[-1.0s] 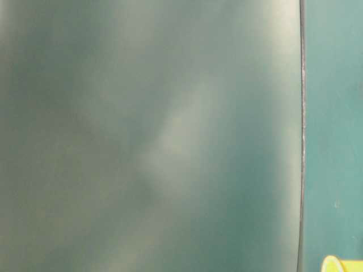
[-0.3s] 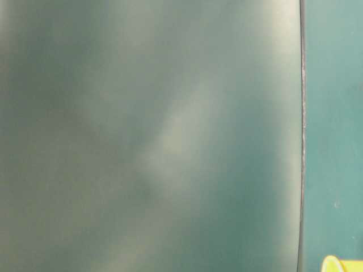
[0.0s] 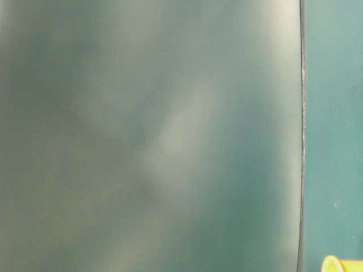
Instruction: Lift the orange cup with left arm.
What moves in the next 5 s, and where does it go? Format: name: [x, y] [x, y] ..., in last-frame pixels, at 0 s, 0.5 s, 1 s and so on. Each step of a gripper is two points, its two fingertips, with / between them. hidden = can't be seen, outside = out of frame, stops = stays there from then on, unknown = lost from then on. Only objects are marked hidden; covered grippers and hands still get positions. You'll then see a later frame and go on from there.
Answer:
orange plastic cup: [344, 266] [344, 266] [344, 266] [344, 266] [344, 265] [320, 264] [247, 264] [198, 267] [187, 270] stops
black gripper: outside outside outside outside outside [344, 267]/[340, 271] [273, 268]/[270, 271] outside outside outside outside

